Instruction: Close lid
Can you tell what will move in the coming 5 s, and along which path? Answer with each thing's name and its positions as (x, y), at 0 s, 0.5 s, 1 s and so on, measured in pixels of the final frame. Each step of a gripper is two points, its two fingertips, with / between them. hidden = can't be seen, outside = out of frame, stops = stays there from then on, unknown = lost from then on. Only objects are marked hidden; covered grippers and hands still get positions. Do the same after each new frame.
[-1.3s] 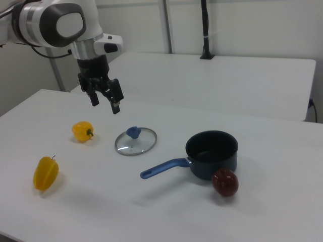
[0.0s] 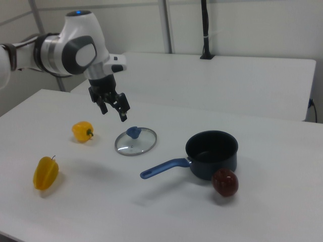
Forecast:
glass lid with blue knob: (136, 141) (136, 141) (136, 141) (136, 141) (135, 140) (142, 128) (162, 125) (199, 133) (205, 137) (208, 141) (211, 145)
black robot gripper: (104, 113)/(124, 120) (111, 119)/(130, 127) (117, 125)/(135, 133) (123, 130)/(138, 137) (127, 131)/(137, 135) (134, 118)/(145, 122) (154, 114)/(166, 117) (189, 120)/(203, 124) (195, 124)/(209, 129) (198, 128)/(212, 134) (201, 132)/(215, 139)

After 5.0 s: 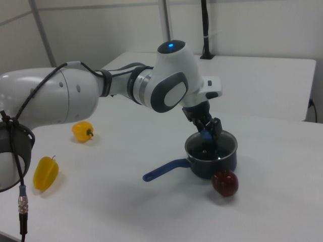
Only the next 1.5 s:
black robot gripper: (201, 132)/(215, 139) (179, 121)/(195, 128) (156, 110)/(175, 116) (139, 101)/(160, 107)

